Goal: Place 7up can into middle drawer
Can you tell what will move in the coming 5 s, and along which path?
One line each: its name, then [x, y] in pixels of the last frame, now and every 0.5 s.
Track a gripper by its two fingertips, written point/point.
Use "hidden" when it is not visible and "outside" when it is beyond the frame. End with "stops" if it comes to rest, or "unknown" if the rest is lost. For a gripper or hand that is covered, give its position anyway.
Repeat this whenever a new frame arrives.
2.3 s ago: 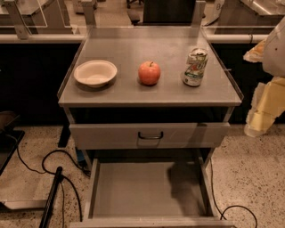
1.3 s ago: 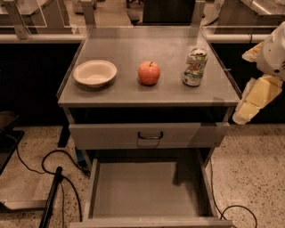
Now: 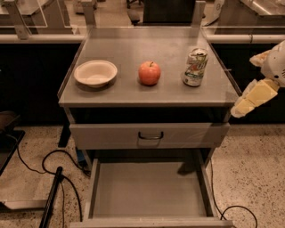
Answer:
robot gripper with yellow fingers: [234, 114]/[251, 60] [230, 105]/[251, 57] [226, 101]/[248, 56] [210, 95]/[232, 56] [195, 90]/[219, 53] [192, 87]/[218, 50] [187, 72]/[216, 33] [188, 69]/[214, 35] [190, 63]/[205, 43] [192, 61]/[203, 45] [192, 61]/[203, 45]

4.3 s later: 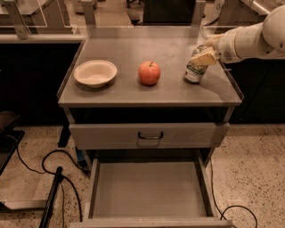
7up can: [198, 64] [198, 64] [198, 63] [197, 61] [198, 59] [202, 61] [207, 70] [206, 80] [207, 84] [203, 101] [197, 122]
robot gripper with yellow fingers: [191, 61]/[203, 45] [192, 61]/[203, 45] [192, 60]/[203, 43] [191, 58]/[202, 41] [192, 55]/[204, 38] [195, 57]/[208, 38] [200, 65]/[215, 46] [197, 75]/[213, 57] [198, 79]/[213, 61] [196, 95]/[212, 77] [191, 116]/[207, 100]

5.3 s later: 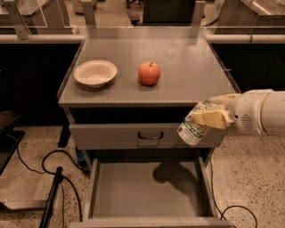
7up can: [197, 123] [190, 143] [186, 154] [184, 159] [181, 162] [178, 164] [176, 166] [172, 172] [168, 179] [164, 180] [160, 182]
robot gripper with yellow fingers: [192, 117]/[207, 100] [184, 138]/[199, 122] [180, 149]/[195, 133] [178, 154]/[194, 139] [175, 157]/[191, 143] [172, 159]/[188, 148] [170, 161]/[187, 150] [166, 167]/[183, 157] [161, 173]/[178, 164] [158, 175]/[175, 166] [155, 177]/[171, 168]

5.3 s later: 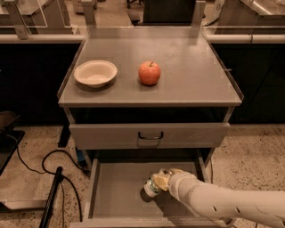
7up can: [157, 183] [157, 183] [159, 183] [159, 185] [159, 185] [156, 185] [154, 187] stops
robot gripper with yellow fingers: [152, 178]/[169, 170] [152, 178]/[169, 170] [154, 178]/[170, 171] [155, 180]/[170, 173] [155, 180]/[170, 174] [153, 180]/[166, 174] [152, 181]/[163, 175] [151, 183]/[162, 177] stops

